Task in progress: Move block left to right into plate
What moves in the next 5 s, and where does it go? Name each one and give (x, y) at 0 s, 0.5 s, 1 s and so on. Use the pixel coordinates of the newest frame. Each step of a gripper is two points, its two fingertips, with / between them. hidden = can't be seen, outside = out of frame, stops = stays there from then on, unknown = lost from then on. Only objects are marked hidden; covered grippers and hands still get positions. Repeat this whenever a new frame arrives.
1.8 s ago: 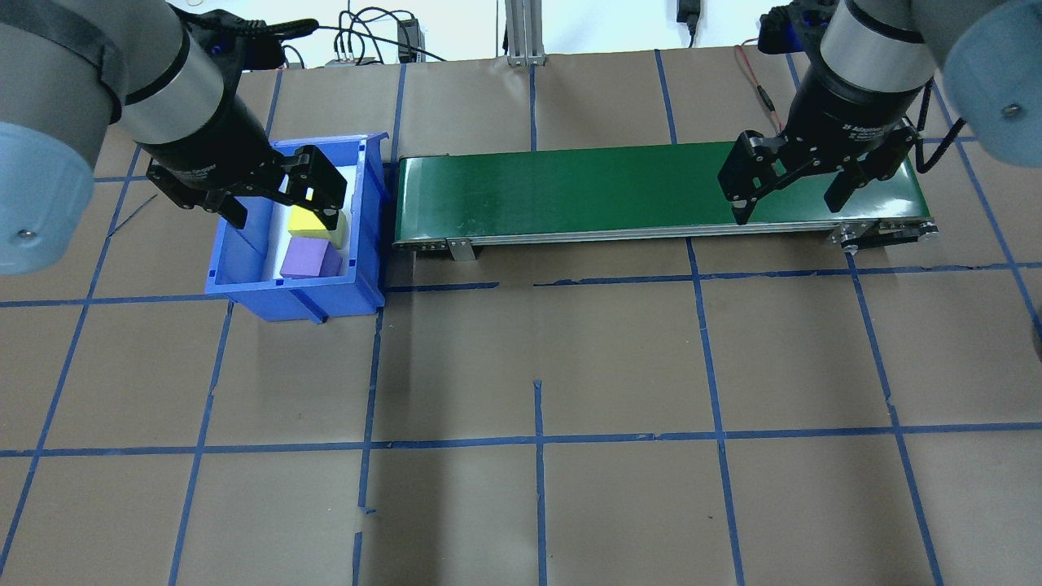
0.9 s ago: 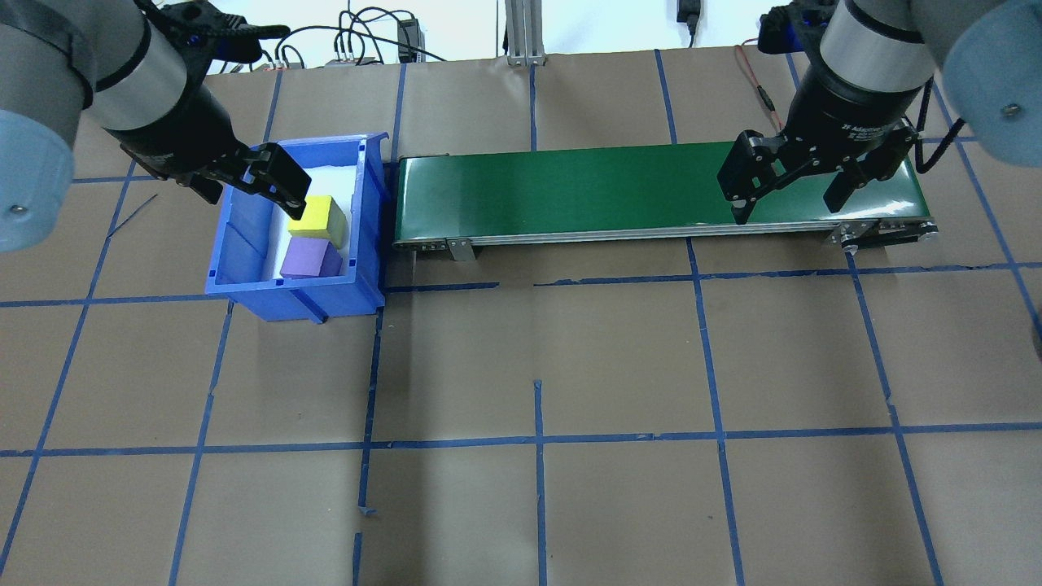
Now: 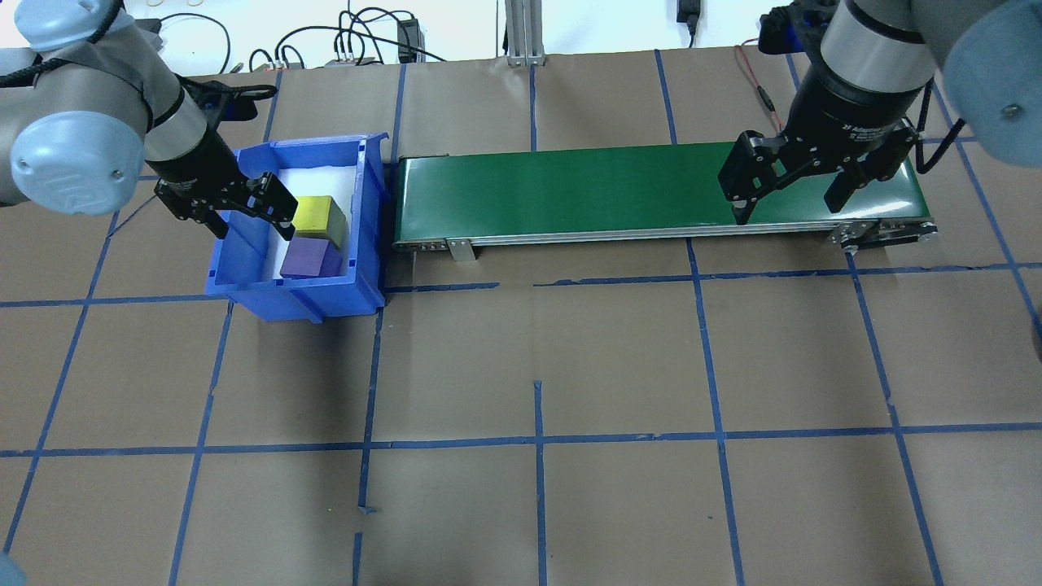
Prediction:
purple block: (311, 260) (311, 260) (311, 260) (311, 260) (303, 254) (308, 227) (337, 202) (386, 199) (402, 199) (408, 200) (436, 201)
robot's left gripper: (224, 233)/(287, 235) (252, 258)/(310, 256) (268, 273)/(324, 270) (287, 274)/(322, 272) (292, 272)/(319, 271) (280, 233)/(310, 234) (328, 208)/(360, 208) (378, 207)/(409, 207) (392, 206)/(422, 206) (378, 202)/(436, 201) (374, 193)/(433, 194)

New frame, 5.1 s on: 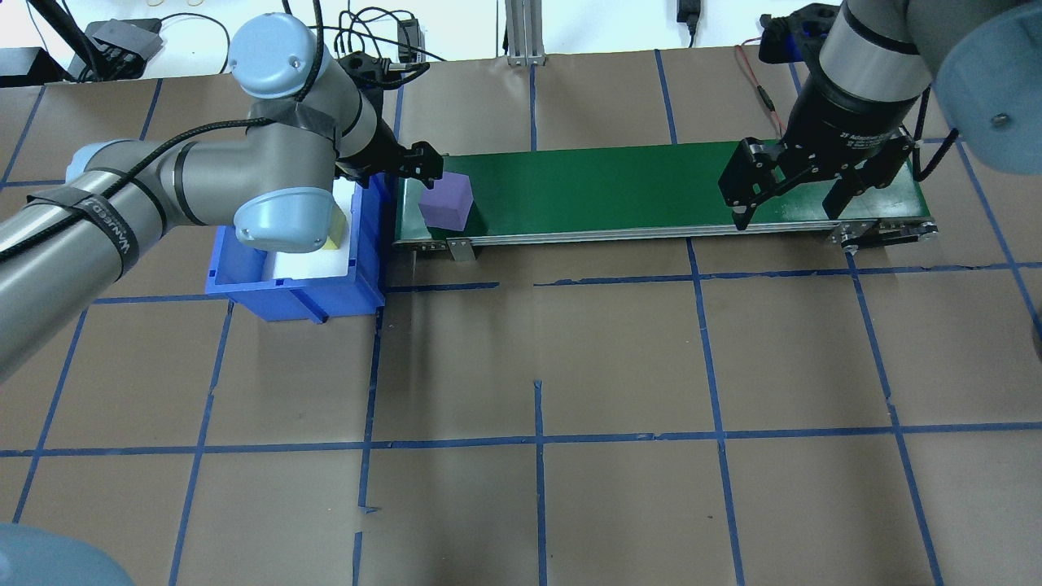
purple block: (446, 200) (466, 199) (490, 197) (510, 196) (538, 194) (561, 193) (584, 192) (607, 191) (629, 190) (652, 188) (674, 187)
yellow block: (316, 221) (316, 221) (316, 221) (316, 221) (316, 221) (316, 221) (316, 221) (313, 214) (313, 167) (357, 158) (421, 182)
robot's left gripper: (369, 184)/(429, 185) (306, 168)/(367, 169) (284, 186)/(342, 189) (285, 203)/(341, 210) (284, 211)/(339, 218) (283, 215)/(337, 221) (293, 223)/(329, 227) (296, 218)/(323, 221) (283, 165)/(314, 169) (328, 144)/(361, 148) (411, 179)/(441, 184)
robot's right gripper: (740, 223)/(826, 213) (741, 223)/(826, 213) (742, 216)/(828, 206) (741, 207)/(827, 197) (736, 191)/(823, 182) (745, 192)/(831, 184) (754, 183)/(840, 176) (763, 173)/(850, 172) (780, 152)/(861, 157) (820, 123)/(890, 138) (807, 112)/(869, 130)

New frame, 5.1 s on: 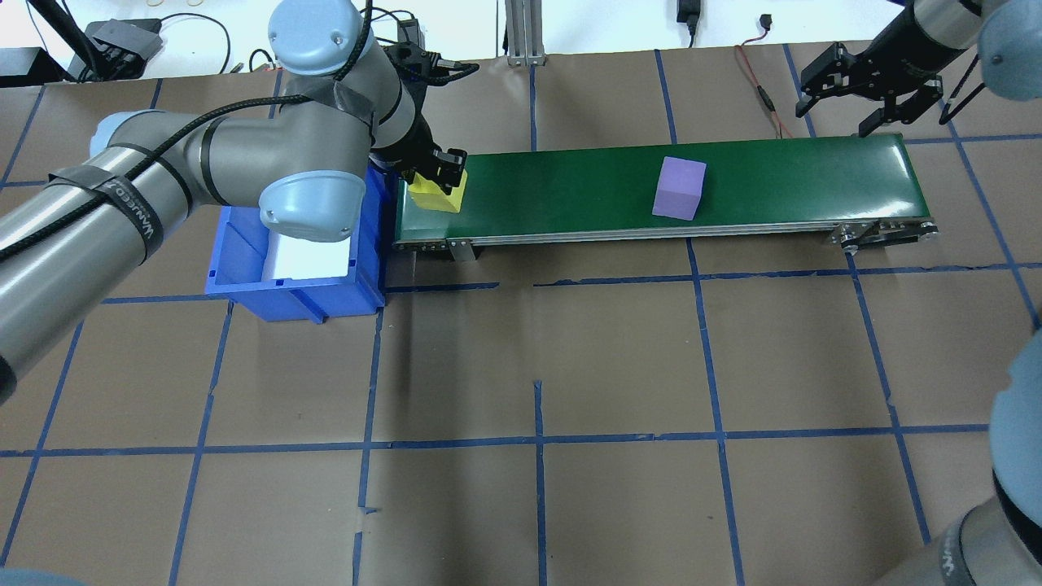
purple block: (679, 187) (702, 187) (725, 186) (746, 184) (769, 184) (786, 183) (805, 184) (936, 176) hidden hidden hidden
yellow block: (436, 187) (445, 186) (448, 189) (469, 186) (490, 184) (506, 184) (522, 184) (554, 182) (576, 181) (592, 181) (609, 180)
robot's left gripper: (417, 182)/(448, 188) (409, 176)/(467, 187) (388, 163)/(449, 173) (287, 166)/(358, 170) (202, 197)/(287, 198) (200, 212)/(286, 212) (197, 210)/(284, 210) (199, 215)/(284, 215) stops
robot's right gripper: (800, 113)/(860, 132) (775, 124)/(828, 148) (768, 135)/(820, 157) (764, 145)/(815, 167) (762, 149)/(813, 171) (761, 157)/(811, 178) (816, 186)/(825, 188) (956, 183)/(969, 184) outside outside outside

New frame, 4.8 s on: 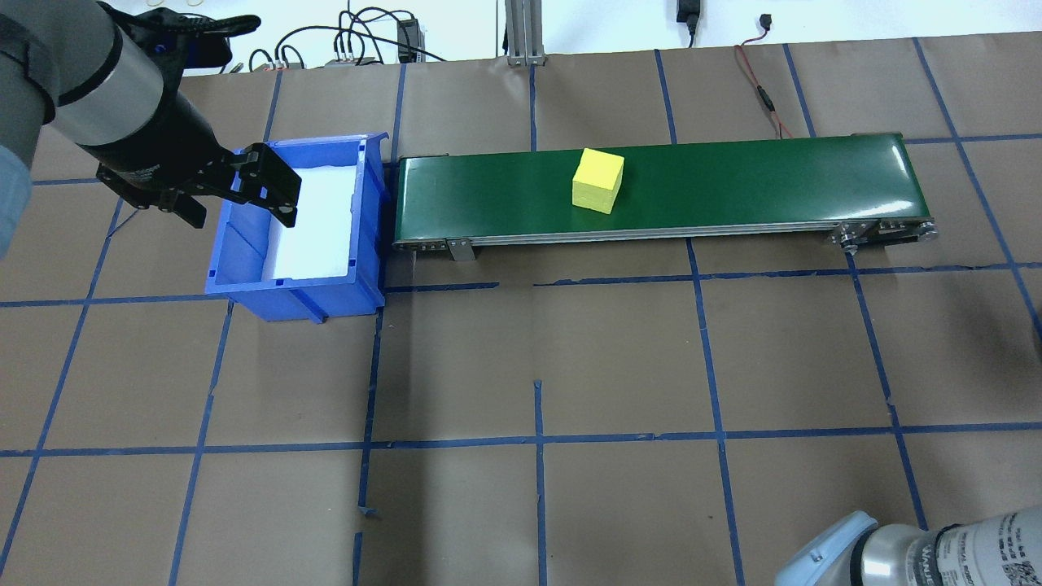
yellow block: (597, 181) (631, 179) (654, 178) (675, 177) (697, 176) (719, 175) (734, 174) (773, 178) (860, 191) (907, 208) hidden
robot's right gripper: outside outside (906, 168)/(974, 181) (782, 131)/(838, 156) (733, 130)/(785, 159) (710, 132)/(761, 160) (707, 156)/(756, 180) (755, 183)/(774, 187) (834, 182)/(849, 184) (996, 290)/(1016, 290) outside

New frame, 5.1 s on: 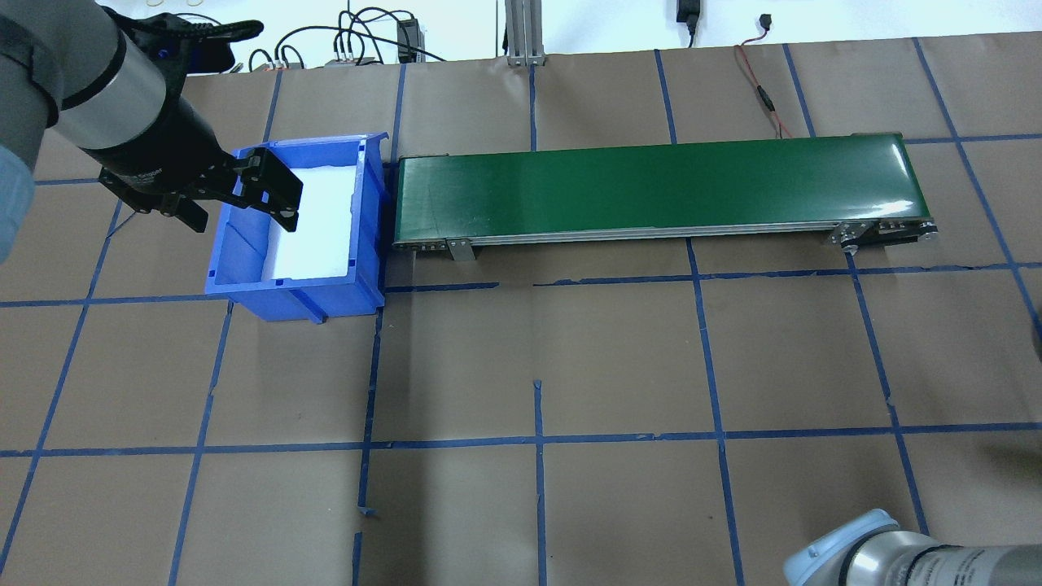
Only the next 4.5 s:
robot's right gripper: outside outside outside outside (826, 151)/(912, 152) (738, 142)/(829, 143) (719, 177)/(810, 176) (712, 188)/(802, 187) (709, 189)/(800, 191) (709, 179)/(802, 190)

